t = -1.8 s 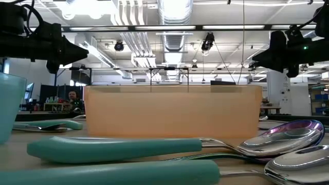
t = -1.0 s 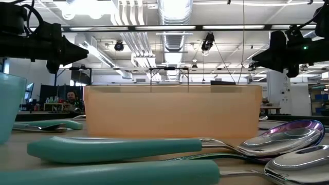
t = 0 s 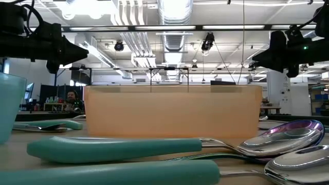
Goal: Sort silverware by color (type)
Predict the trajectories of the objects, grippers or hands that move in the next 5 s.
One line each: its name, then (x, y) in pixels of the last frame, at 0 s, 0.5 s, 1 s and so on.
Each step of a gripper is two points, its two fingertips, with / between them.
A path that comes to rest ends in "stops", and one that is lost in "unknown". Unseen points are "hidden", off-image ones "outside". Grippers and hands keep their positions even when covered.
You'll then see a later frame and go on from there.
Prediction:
robot's right gripper: (253, 65)/(257, 69) (253, 65)/(257, 68) (253, 65)/(257, 68) (253, 64)/(257, 69) (251, 65)/(255, 71) (246, 63)/(251, 67) (267, 87)/(275, 89) (259, 94)/(264, 94) (254, 106)/(252, 104) (248, 111)/(243, 108) (252, 126)/(248, 123)

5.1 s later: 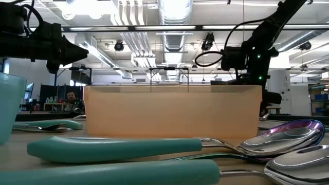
teal-handled spoon: (249, 119) (268, 116) (264, 95) (284, 76) hidden hidden hidden hidden hidden hidden hidden
robot's left gripper: (87, 56)/(88, 53) (87, 56)/(88, 53) (87, 56)/(88, 53) (87, 56)/(88, 52) (87, 56)/(88, 53) (87, 56)/(88, 53) (87, 56)/(88, 53) (87, 55)/(88, 52) (87, 41)/(87, 36) (95, 49)/(95, 44) (94, 73)/(94, 68)
robot's right gripper: (253, 127)/(249, 124) (249, 121)/(249, 120) (232, 83)/(232, 83) (242, 61)/(242, 63) (286, 18)/(284, 21) outside outside outside outside outside outside

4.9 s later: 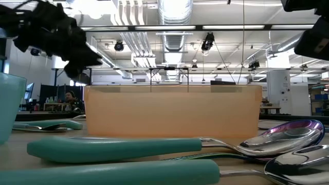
gray-handled fork: (15, 124) (15, 124) (15, 124) (15, 124) (33, 116) (75, 90) (126, 60) (151, 67) (160, 73) hidden hidden
robot's left gripper: (101, 65)/(101, 61) (58, 89)/(58, 85) (34, 113)/(32, 112) (21, 132)/(18, 134) (40, 126)/(39, 127) (97, 83)/(98, 83) (143, 43)/(143, 42) (161, 71)/(162, 70) (164, 71)/(165, 70) (170, 68)/(173, 68) (169, 96)/(172, 97)
robot's right gripper: outside outside outside outside outside outside outside/(328, 59) outside outside outside/(328, 68) (315, 68)/(309, 72)

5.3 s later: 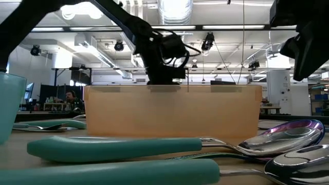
robot's left gripper: (169, 109)/(171, 111) (166, 114)/(167, 116) (164, 115)/(165, 116) (161, 115)/(162, 117) (155, 118)/(155, 119) (148, 130)/(148, 131) (152, 113)/(152, 113) (154, 98)/(154, 98) (153, 113)/(153, 113) (153, 117)/(153, 118) (157, 113)/(157, 113)

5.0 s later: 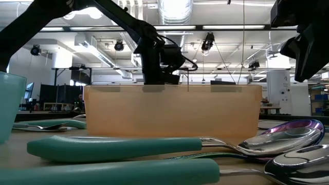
robot's left gripper: (157, 113)/(157, 113) (155, 112)/(156, 113) (147, 118)/(147, 119) (148, 115)/(148, 116) (147, 116)/(148, 117) (147, 115)/(148, 115) (147, 115)/(148, 116) (144, 120)/(145, 122) (147, 114)/(148, 115) (145, 119)/(146, 121) (143, 125)/(143, 125)

